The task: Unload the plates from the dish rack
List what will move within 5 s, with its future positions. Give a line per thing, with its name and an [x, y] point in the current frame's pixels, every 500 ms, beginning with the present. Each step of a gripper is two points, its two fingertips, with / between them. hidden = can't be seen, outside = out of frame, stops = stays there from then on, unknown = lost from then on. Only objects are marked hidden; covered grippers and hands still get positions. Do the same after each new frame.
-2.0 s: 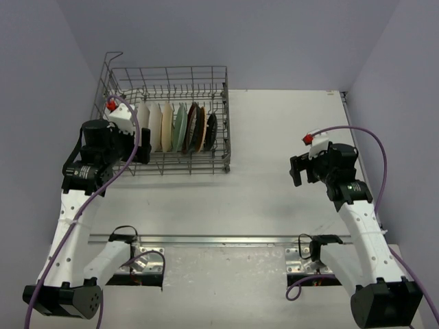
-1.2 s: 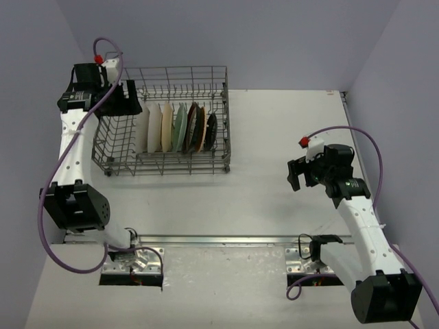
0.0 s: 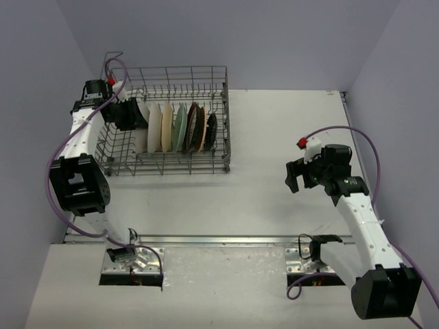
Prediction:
petal-patterned plate with orange rim: [142, 128] [140, 126] [125, 104] hidden [209, 153] [229, 156] [231, 157] [256, 148] [283, 146] [284, 155] [285, 156]
robot's left gripper: [143, 127]/[149, 126] [146, 125]/[146, 125] [137, 105]/[138, 105] [152, 113]/[153, 114] [199, 170]/[198, 171] [215, 170]/[214, 171] [219, 169]/[216, 171] [215, 126]/[213, 151] [146, 73]/[174, 92] [133, 109]/[159, 116] [136, 118]/[158, 120]
robot's right gripper: [286, 181]/[306, 171] [284, 179]/[304, 170] [281, 174]/[301, 166] [281, 152]/[301, 149] [269, 133]/[284, 134] [250, 151]/[263, 151] [252, 154]/[252, 154] [287, 142]/[287, 142] [302, 153]/[302, 153] [301, 157]/[301, 157] [299, 152]/[308, 156]

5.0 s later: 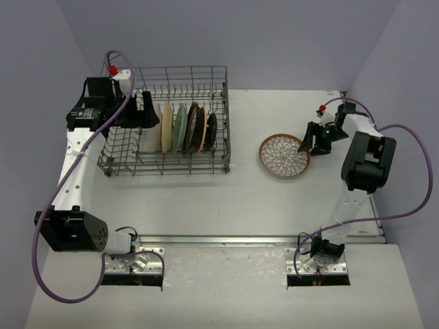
petal-patterned plate with orange rim: [155, 127] [155, 127] [153, 127] [151, 127] hidden hidden hidden hidden [246, 158] [277, 146] [290, 151]
robot's left gripper: [137, 119]/[158, 121] [146, 127]/[159, 128] [155, 129]/[161, 129] [157, 130]/[158, 130] [144, 101]/[145, 101] [189, 122]/[190, 124] [209, 180]/[208, 181] [225, 172]/[224, 173] [226, 158]/[216, 175] [176, 68]/[198, 96] [133, 86]/[162, 102]
robot's right gripper: [299, 151]/[309, 155] [302, 130]/[320, 133] [299, 124]/[315, 125] [294, 135]/[309, 137] [293, 135]/[307, 137] [292, 126]/[305, 131] [269, 130]/[281, 130] [249, 157]/[257, 154] [258, 155]/[258, 155] [306, 142]/[306, 142] [308, 152]/[308, 152]

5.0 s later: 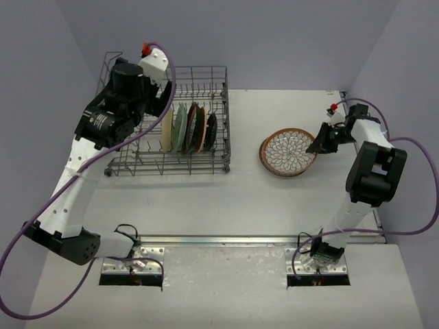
cream plate with bird design: [167, 127] [167, 127] [167, 127] [167, 127] [167, 127] [166, 127] [160, 101] [209, 118] [224, 152] [236, 149] [274, 138]
robot's left gripper: [133, 82]/[163, 98] [131, 102]/[160, 113] [132, 105]/[160, 111] [147, 112]/[159, 114] [162, 124]/[171, 125] [169, 126]/[171, 126] [164, 102]/[165, 102] [203, 128]/[204, 130] [212, 166]/[212, 167] [227, 165]/[226, 166] [218, 131]/[216, 152]
robot's right gripper: [308, 151]/[308, 151] [305, 150]/[310, 152] [303, 142]/[322, 143] [302, 136]/[322, 136] [299, 136]/[318, 135] [298, 137]/[317, 136] [295, 137]/[313, 137] [290, 123]/[305, 127] [270, 128]/[279, 132] [253, 145]/[254, 145] [288, 139]/[288, 139]

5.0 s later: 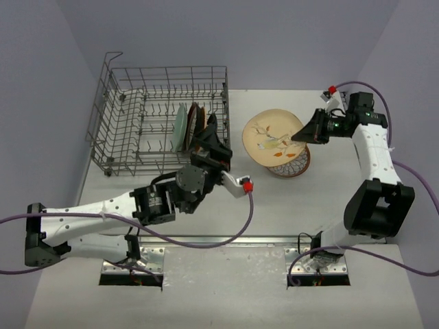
cream plate with bird design: [274, 138] [284, 147] [286, 147] [288, 152] stops
robot's left gripper: [215, 125]/[215, 147] [152, 67]/[180, 86] [143, 97]/[171, 108] [140, 99]/[168, 109] [143, 103]/[170, 112] [147, 104]/[173, 111] [150, 108]/[175, 115] [168, 121]/[181, 126] [175, 121]/[186, 125] [182, 125]/[187, 127] [184, 125]/[186, 125]
robot's right gripper: [292, 138]/[292, 139] [302, 148]/[302, 148] [302, 148]/[302, 148] [301, 152]/[306, 154] [307, 148]/[322, 150] [300, 153]/[315, 154] [294, 157]/[310, 157] [296, 146]/[317, 146] [297, 143]/[317, 143] [300, 136]/[322, 138] [299, 137]/[321, 139]

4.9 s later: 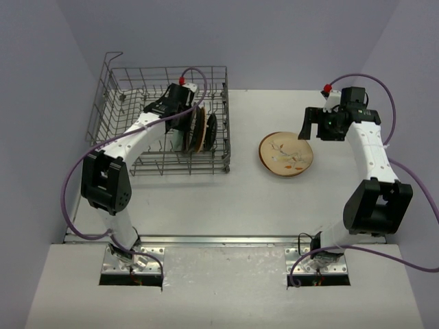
green plate with flower: [180, 127] [171, 103] [179, 88] [213, 140] [231, 140] [253, 136] [276, 144] [285, 148] [288, 151] stops
robot's left gripper: [184, 125]/[186, 126] [183, 119]/[185, 120] [175, 90]/[177, 91] [212, 154]/[212, 156] [230, 152]/[229, 153] [232, 139]/[225, 155] [182, 73]/[202, 99] [178, 105]/[200, 126] [175, 107]/[197, 126] [172, 107]/[194, 119] [185, 113]/[203, 122]
robot's right gripper: [300, 137]/[321, 138] [295, 130]/[316, 133] [288, 122]/[305, 126] [271, 126]/[278, 135] [253, 139]/[257, 144] [261, 142]/[262, 142] [300, 145]/[300, 146] [302, 150]/[303, 150] [300, 148]/[310, 155] [316, 132]/[337, 137] [317, 135]/[340, 138]

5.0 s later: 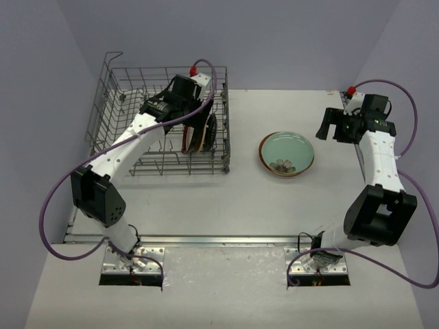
plate with dark red rim: [191, 127] [191, 127] [191, 127] [191, 126] [193, 112] [217, 129] [238, 143] [252, 147] [266, 144] [281, 145] [290, 151]
robot's left gripper: [185, 113]/[202, 122] [189, 119]/[202, 125] [191, 125]/[200, 127] [194, 126]/[197, 126] [191, 103]/[195, 104] [216, 125]/[217, 129] [237, 156]/[235, 158] [245, 158]/[243, 160] [245, 155]/[242, 161] [240, 140]/[237, 157] [225, 106]/[237, 131]
robot's right gripper: [318, 134]/[340, 138] [317, 135]/[339, 138] [316, 137]/[338, 141] [315, 139]/[337, 142] [313, 138]/[334, 142] [301, 130]/[316, 135] [272, 134]/[278, 140] [266, 144]/[267, 146] [270, 146]/[270, 147] [297, 142]/[298, 143] [309, 150]/[310, 151]

